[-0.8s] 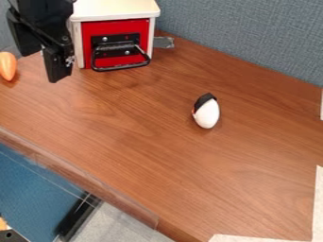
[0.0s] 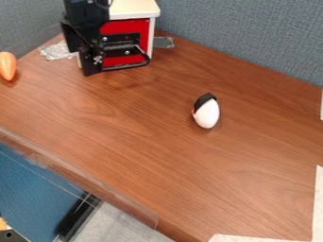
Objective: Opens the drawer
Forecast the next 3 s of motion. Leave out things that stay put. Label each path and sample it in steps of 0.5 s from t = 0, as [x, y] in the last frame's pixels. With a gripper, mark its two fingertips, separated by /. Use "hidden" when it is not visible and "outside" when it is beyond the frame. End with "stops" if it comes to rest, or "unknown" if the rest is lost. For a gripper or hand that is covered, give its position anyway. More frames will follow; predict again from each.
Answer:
red drawer with black handle: [116, 44] [116, 44] [116, 44] [117, 47] [118, 50] [120, 55] [123, 61]
black robot gripper: [93, 73]/[75, 50] [113, 73]/[100, 51] [128, 83]/[119, 60] [128, 87]/[122, 67] [129, 90]/[125, 75] [131, 98]/[128, 84] [137, 107]/[133, 93]

